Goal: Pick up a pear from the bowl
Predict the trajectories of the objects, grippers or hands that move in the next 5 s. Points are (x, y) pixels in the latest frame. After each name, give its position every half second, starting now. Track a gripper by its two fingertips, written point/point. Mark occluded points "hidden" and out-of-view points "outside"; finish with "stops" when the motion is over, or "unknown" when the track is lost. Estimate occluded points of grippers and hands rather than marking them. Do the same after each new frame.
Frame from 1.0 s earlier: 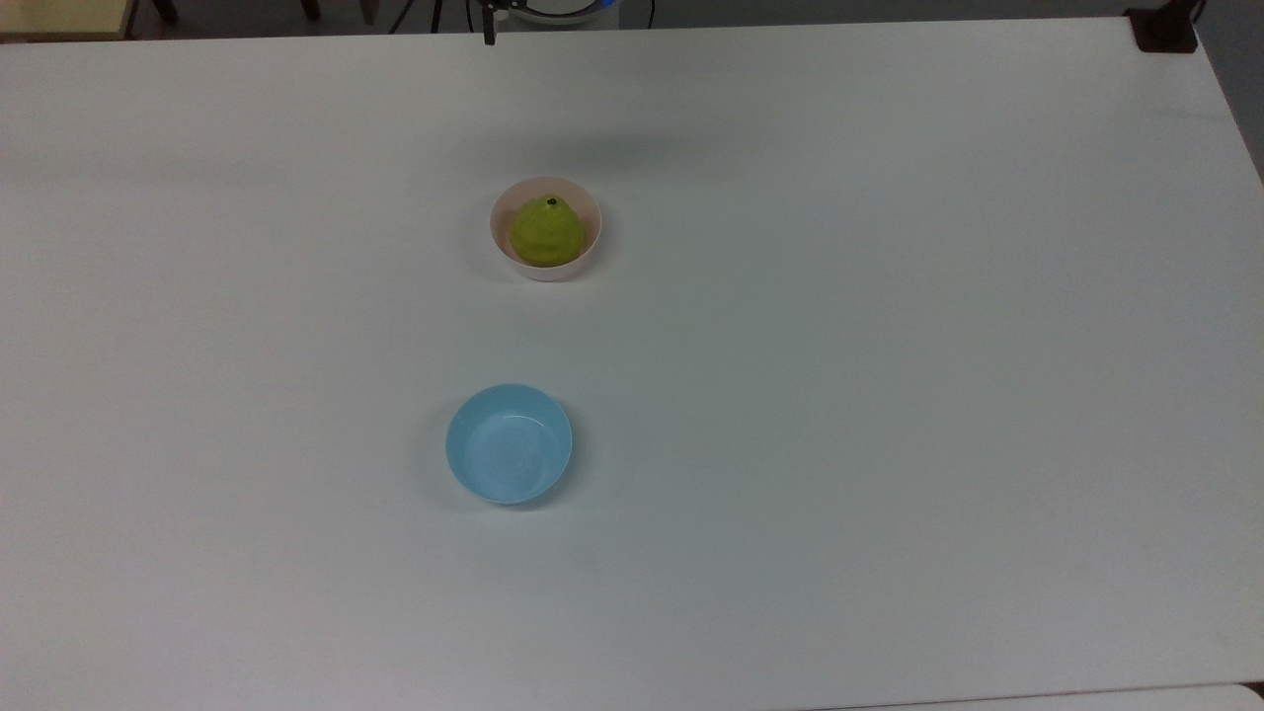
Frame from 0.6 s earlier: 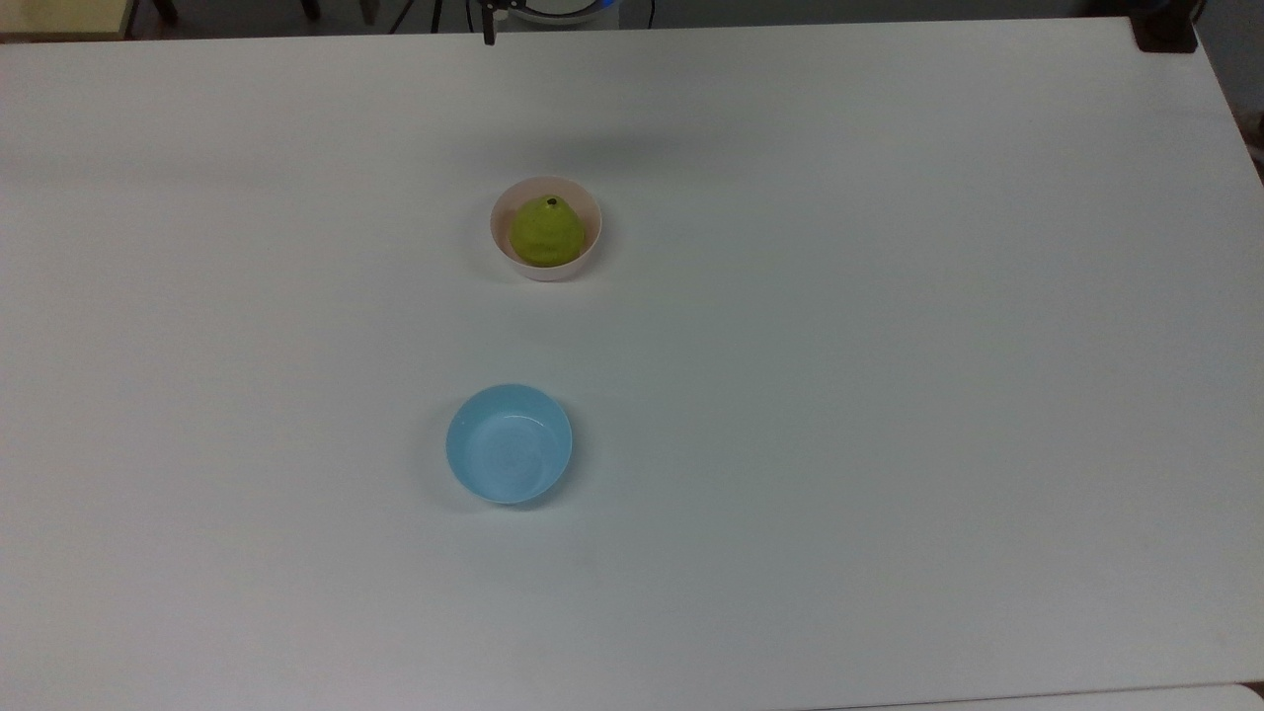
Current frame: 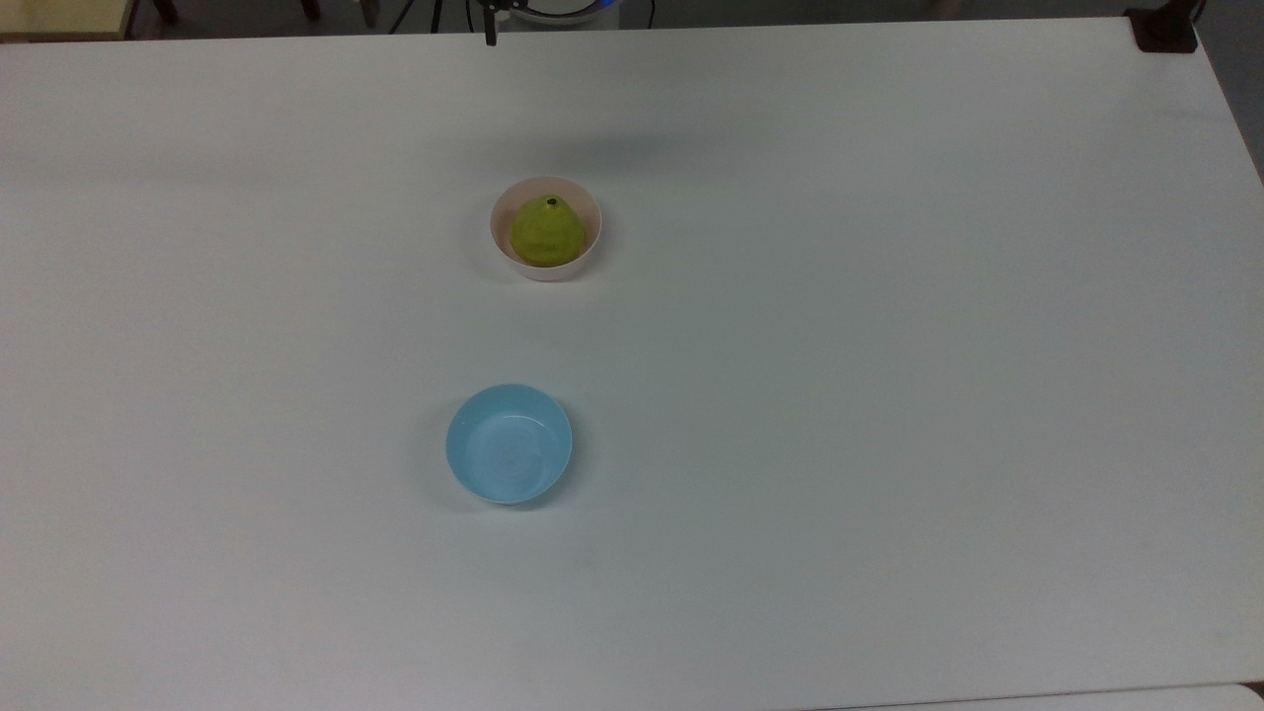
green pear: (547, 231) (547, 231) (547, 231) (546, 231) (543, 229) (540, 219) (533, 197) (415, 195) (328, 221) (314, 235) (314, 235)
gripper: (379, 22)/(487, 36) (407, 59)/(509, 51) (489, 152)/(570, 136) (505, 210)/(574, 194) (509, 230)/(572, 214) (514, 229)/(572, 215) (510, 192)/(573, 179) (388, 178)/(455, 170) (290, 222)/(354, 219) (255, 219)/(343, 215) (336, 160)/(437, 164)

